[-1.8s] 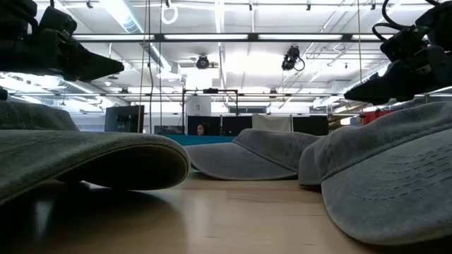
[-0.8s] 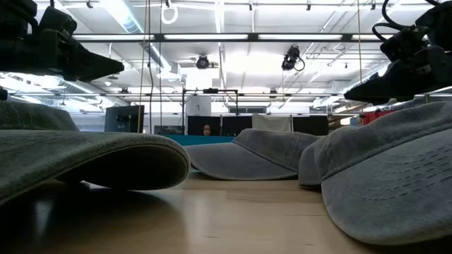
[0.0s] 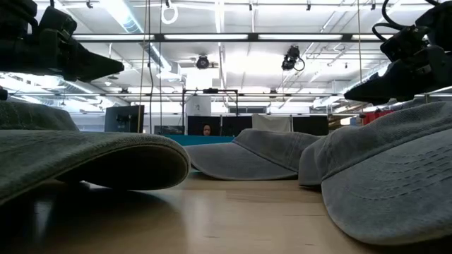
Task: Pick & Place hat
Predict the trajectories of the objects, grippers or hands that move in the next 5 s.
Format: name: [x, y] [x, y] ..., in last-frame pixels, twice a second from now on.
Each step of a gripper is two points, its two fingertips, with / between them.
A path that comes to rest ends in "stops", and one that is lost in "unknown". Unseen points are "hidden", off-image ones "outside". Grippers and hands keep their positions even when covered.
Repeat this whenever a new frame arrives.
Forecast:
robot's left gripper: [123, 68]/[121, 67] [123, 68]/[121, 67] [124, 67]/[122, 65] [123, 53]/[122, 49] [140, 29]/[140, 27] [165, 56]/[166, 57] [145, 32]/[144, 29] [142, 34]/[140, 31] [143, 31]/[142, 27] [143, 30]/[142, 27] [146, 23]/[145, 19]
robot's right gripper: [350, 93]/[344, 96] [350, 93]/[344, 96] [350, 93]/[344, 96] [350, 93]/[344, 96] [350, 93]/[345, 96] [350, 93]/[344, 96] [352, 96]/[344, 94] [342, 76]/[338, 79] [340, 46]/[337, 53] [337, 72]/[342, 77] outside

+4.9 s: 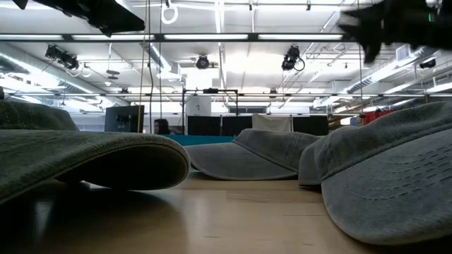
gray visor hat: [263, 155] [263, 155] [261, 157] [268, 144] [291, 117] [314, 128] [337, 139] [323, 141] [322, 142] [320, 145] [315, 150]
yellow plastic bin: hidden hidden hidden [344, 153] [344, 153] [343, 153] [342, 153] [330, 152] stops
robot's right gripper: [340, 7]/[335, 19] [276, 60]/[277, 72] [271, 148]/[270, 154] [277, 164]/[277, 165] [307, 79]/[307, 79] [339, 83]/[339, 83] [341, 132]/[341, 132] [311, 129]/[315, 129] [304, 102]/[309, 100] [344, 128]/[344, 128] [332, 134]/[332, 134]

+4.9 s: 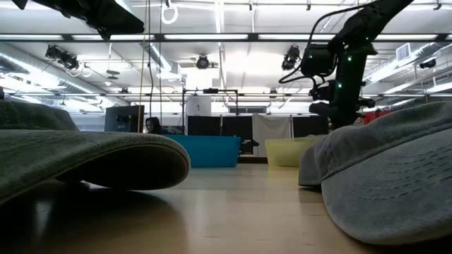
gray visor hat: [387, 171] [387, 171] [387, 171] [387, 171] [378, 169] [369, 168] [356, 146] [335, 84] [330, 74] [336, 110] [336, 125]
robot's left gripper: [143, 30]/[143, 26] [144, 30]/[143, 26] [144, 30]/[143, 26] [143, 31]/[142, 26] [143, 31]/[142, 26] [145, 23]/[144, 19] [146, 21]/[145, 18] [146, 20]/[145, 17] [146, 20]/[145, 17] stops
robot's right gripper: [337, 138]/[337, 138] [292, 91]/[292, 91] [289, 62]/[289, 66] [317, 65]/[305, 84] outside/[438, 134] [425, 181]/[404, 188] [392, 123]/[391, 124] [331, 52]/[332, 52] [335, 62]/[336, 62] [343, 113]/[344, 113] [321, 121]/[325, 121]

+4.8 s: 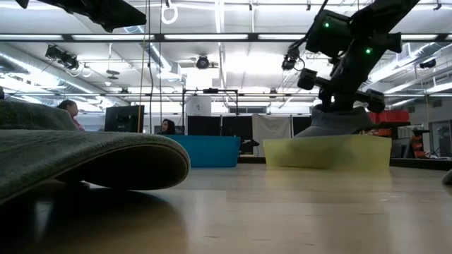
gray visor hat: [337, 124] [335, 126] [335, 121] [336, 126] [334, 128] [327, 125] [319, 122] [316, 123] [319, 128] [322, 134] [324, 137]
yellow plastic bin: [327, 152] [322, 152] [321, 152] [321, 152] [320, 152] [318, 152] stops
robot's right gripper: [320, 114]/[323, 115] [320, 121]/[327, 122] [303, 78]/[310, 77] [317, 99]/[310, 92] [329, 132]/[318, 126] [323, 153]/[321, 151] [319, 115]/[319, 115] [312, 114]/[312, 114] [301, 134]/[303, 133] [290, 102]/[295, 102] [296, 86]/[298, 86]

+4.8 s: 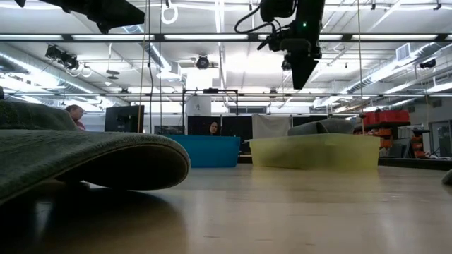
green visor hat: hidden hidden hidden hidden hidden hidden hidden hidden [56, 130] [142, 100] [169, 119]
robot's left gripper: [144, 21]/[144, 17] [134, 40]/[133, 35] [120, 42]/[120, 38] [122, 67]/[120, 60] [113, 94]/[112, 87] [41, 107]/[44, 100] outside outside [55, 109]/[56, 109] [142, 76]/[142, 76] [191, 101]/[192, 101]
robot's right gripper: [297, 89]/[300, 88] [292, 87]/[293, 87] [321, 89]/[323, 90] [300, 80]/[300, 83] [291, 70]/[290, 73] [291, 71]/[291, 74] [292, 71]/[292, 75] [299, 78]/[298, 83] [302, 82]/[301, 86] [298, 77]/[297, 82] [298, 77]/[297, 82]

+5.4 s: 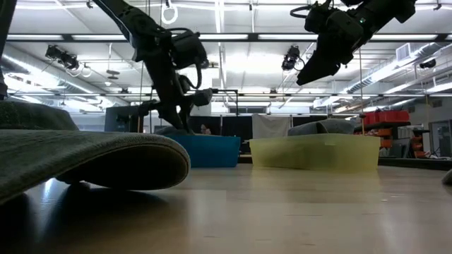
green visor hat: [178, 142] [178, 141] [178, 141] [178, 141] [178, 141] [178, 141] [178, 143] [178, 144] [183, 146] [191, 146] [191, 146]
green visor hat: [79, 150] [79, 150] [79, 150] [84, 152] [104, 163] [115, 169] [140, 151] [166, 133] [174, 137] [181, 135] [181, 135]
blue plastic bin: [182, 151] [182, 151] [182, 151] [182, 151] [182, 151] [182, 151] [182, 151] [182, 151] [186, 151] [193, 151] [193, 151]
robot's left gripper: [183, 129]/[188, 129] [173, 106]/[181, 104] [141, 48]/[147, 35] [5, 86]/[18, 67] [46, 165]/[64, 151] [146, 96]/[146, 96] [181, 68]/[182, 68] [172, 121]/[173, 121] [171, 140]/[174, 140] [178, 101]/[186, 99] [177, 61]/[183, 58]
robot's right gripper: [298, 78]/[298, 83] [310, 83]/[307, 88] [314, 80]/[310, 84] [314, 82]/[310, 86] [313, 82]/[310, 86] [313, 82]/[310, 86] [313, 82]/[310, 86] [312, 81]/[308, 85] [314, 83]/[311, 87] [314, 87]/[311, 90] [311, 89]/[308, 91]

